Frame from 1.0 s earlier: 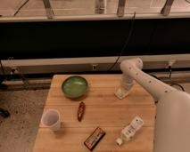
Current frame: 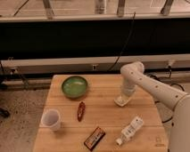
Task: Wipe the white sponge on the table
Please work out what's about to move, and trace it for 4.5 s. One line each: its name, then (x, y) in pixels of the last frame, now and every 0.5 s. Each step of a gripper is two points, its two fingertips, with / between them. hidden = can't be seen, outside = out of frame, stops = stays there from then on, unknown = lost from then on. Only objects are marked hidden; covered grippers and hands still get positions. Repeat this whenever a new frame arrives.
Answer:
white sponge: (122, 100) (115, 101) (112, 98) (114, 93) (120, 92) (126, 94) (127, 98) (122, 100) (114, 99) (110, 95)
robot's right gripper: (124, 100)/(123, 99) (116, 100)/(114, 99) (113, 98)/(111, 97) (115, 93)/(114, 92) (122, 91)/(120, 90) (127, 94)/(126, 93) (129, 98)/(128, 97) (123, 100)/(121, 99) (116, 99)/(114, 98) (114, 95)/(109, 92)

